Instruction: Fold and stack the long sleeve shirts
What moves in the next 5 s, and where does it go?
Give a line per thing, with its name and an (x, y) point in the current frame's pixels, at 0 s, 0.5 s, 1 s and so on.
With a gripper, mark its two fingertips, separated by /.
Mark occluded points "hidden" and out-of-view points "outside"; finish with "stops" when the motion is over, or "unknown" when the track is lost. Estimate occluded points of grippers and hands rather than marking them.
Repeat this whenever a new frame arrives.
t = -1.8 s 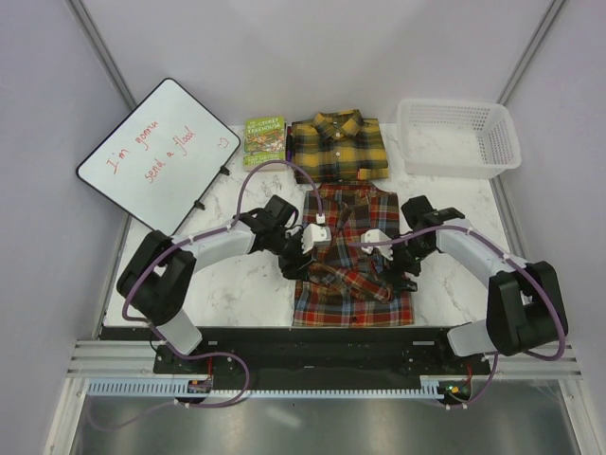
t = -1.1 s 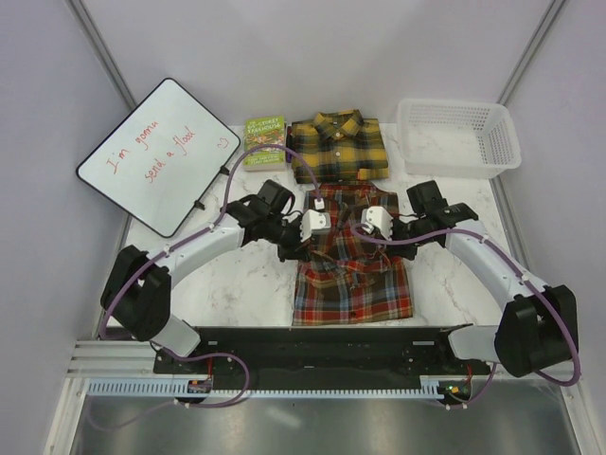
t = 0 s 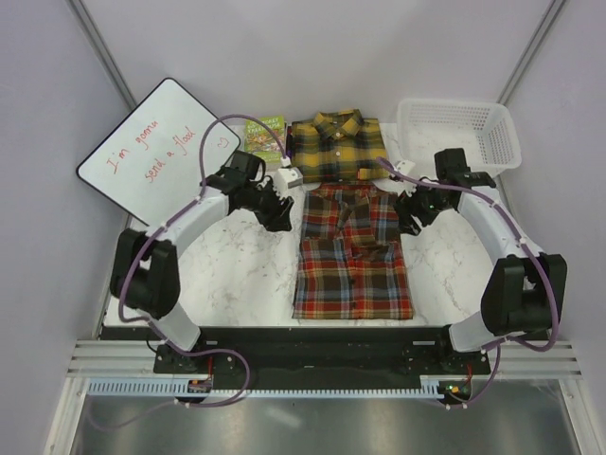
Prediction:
robot's left gripper: (285, 218)/(292, 230) (295, 249)/(300, 263) (307, 257)/(314, 263) (294, 254)/(302, 263) (301, 258)/(308, 262) (298, 254)/(302, 256) (284, 272)/(290, 270) (305, 308)/(311, 306) (305, 301)/(311, 297) (311, 253)/(317, 250) (310, 248)/(317, 260)
robot's right gripper: (397, 232)/(409, 216) (387, 267)/(390, 262) (380, 271)/(385, 266) (372, 264)/(383, 249) (367, 262)/(377, 253) (351, 298)/(352, 293) (336, 307)/(337, 299) (351, 267)/(357, 261) (360, 271)/(365, 269) (356, 258)/(361, 255) (336, 257)/(341, 253)

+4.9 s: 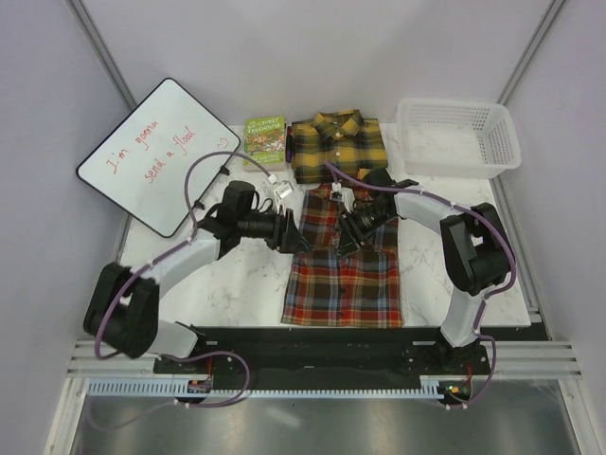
red plaid shirt: (345, 257) (345, 257) (343, 259) (342, 262) (341, 285) (341, 287) (339, 282) (334, 291) (330, 307) (331, 307) (331, 300)
robot's left gripper: (304, 244)/(312, 250) (319, 309)/(315, 330) (339, 309)/(331, 332) (336, 318)/(330, 330) (334, 336)/(333, 340) (337, 304)/(336, 308) (335, 242)/(335, 245) (327, 275)/(326, 278) (325, 283)/(323, 289) (324, 280)/(323, 286) (327, 260)/(327, 260)
robot's right gripper: (337, 257)/(342, 253) (338, 260)/(341, 258) (336, 263)/(338, 261) (335, 264)/(337, 263) (331, 285)/(334, 281) (335, 236)/(340, 230) (336, 233)/(341, 228) (335, 261)/(339, 257) (331, 246)/(333, 243) (332, 259)/(334, 256) (333, 260)/(334, 258)

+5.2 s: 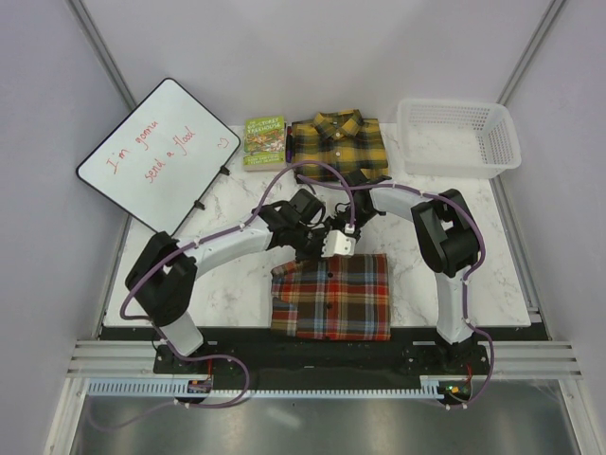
red plaid shirt: (330, 296) (330, 296) (330, 296) (330, 296) (331, 288) (331, 274) (331, 262) stops
robot's left gripper: (324, 258)/(324, 258) (322, 247)/(320, 258) (288, 227)/(293, 254) (281, 252)/(287, 271) (286, 264)/(286, 264) (284, 252)/(284, 252) (276, 227)/(281, 232) (277, 216)/(286, 237) (306, 299)/(319, 299) (293, 289)/(303, 281) (309, 224)/(319, 220)
robot's right gripper: (333, 260)/(334, 258) (334, 252)/(337, 248) (369, 241)/(378, 227) (373, 261)/(380, 247) (382, 261)/(382, 261) (382, 252)/(382, 252) (374, 234)/(387, 222) (358, 230)/(373, 215) (334, 281)/(346, 280) (344, 275)/(356, 279) (341, 235)/(354, 234)

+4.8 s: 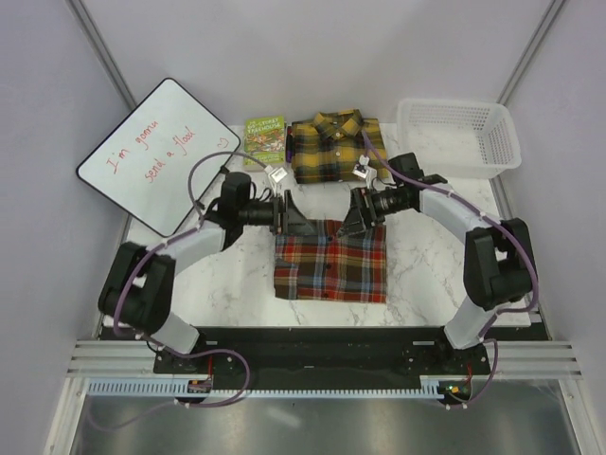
red plaid shirt: (330, 261) (335, 257) (329, 268) (325, 274) (338, 277) (353, 280) stops
robot's left gripper: (308, 233)/(316, 231) (297, 236)/(307, 228) (255, 232)/(265, 225) (257, 260)/(268, 249) (259, 268)/(270, 258) (293, 274)/(305, 267) (286, 266)/(298, 257) (248, 262)/(265, 249) (244, 265)/(261, 251) (243, 263)/(261, 249) (246, 268)/(262, 253)
robot's right gripper: (339, 236)/(350, 233) (343, 231)/(357, 228) (307, 259)/(311, 236) (305, 243)/(307, 233) (324, 281)/(323, 272) (342, 279)/(339, 269) (320, 253)/(323, 244) (301, 264)/(317, 249) (301, 262)/(316, 253) (305, 264)/(314, 259) (312, 259)/(312, 259)

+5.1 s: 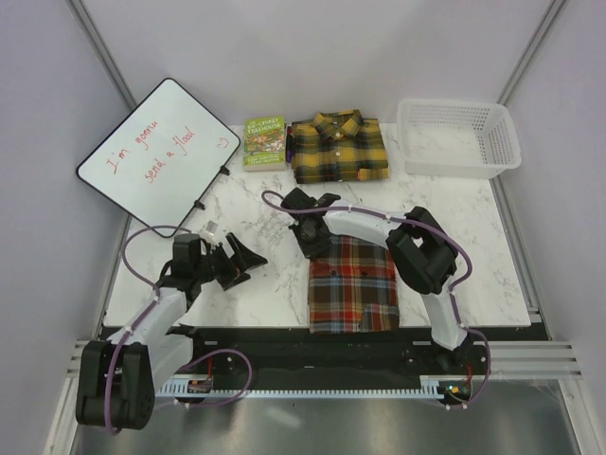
red plaid shirt: (352, 281) (348, 282) (347, 280) (342, 275) (340, 274) (329, 271) (289, 251) (260, 179) (284, 245) (294, 268) (295, 270)
robot's left gripper: (250, 274)/(266, 260) (281, 281)/(298, 274) (297, 271)/(314, 268) (310, 268)/(323, 266) (320, 266)/(328, 264) (312, 257)/(314, 257) (280, 233)/(283, 234) (259, 164)/(261, 167) (299, 259)/(300, 262) (337, 251)/(352, 278) (264, 216)/(284, 230)
robot's right gripper: (311, 260)/(311, 260) (303, 259)/(303, 259) (303, 257)/(303, 257) (302, 248)/(302, 248) (302, 246)/(302, 246) (299, 225)/(327, 226) (334, 177)/(364, 176) (351, 176)/(382, 174) (373, 184)/(404, 186) (385, 205)/(414, 207) (361, 258)/(378, 262)

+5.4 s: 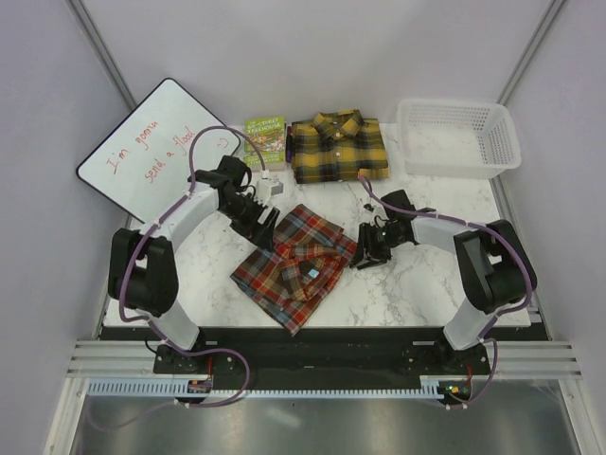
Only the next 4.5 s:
red plaid shirt: (295, 270) (295, 264) (304, 270) (305, 271) (302, 260) (300, 251) (304, 250) (310, 252) stops
robot's left gripper: (256, 238)/(273, 250) (264, 278)/(267, 283) (320, 283)/(323, 296) (263, 213)/(278, 218) (249, 218)/(267, 223) (247, 229)/(262, 233) (264, 259)/(271, 261) (263, 235)/(275, 244) (264, 225)/(275, 235) (261, 227)/(273, 238)
robot's right gripper: (350, 267)/(357, 268) (341, 243)/(346, 243) (361, 204)/(373, 204) (354, 283)/(365, 281) (351, 270)/(351, 270) (338, 209)/(346, 202) (365, 225)/(374, 220) (360, 227)/(368, 222) (348, 227)/(357, 221) (349, 234)/(357, 229)

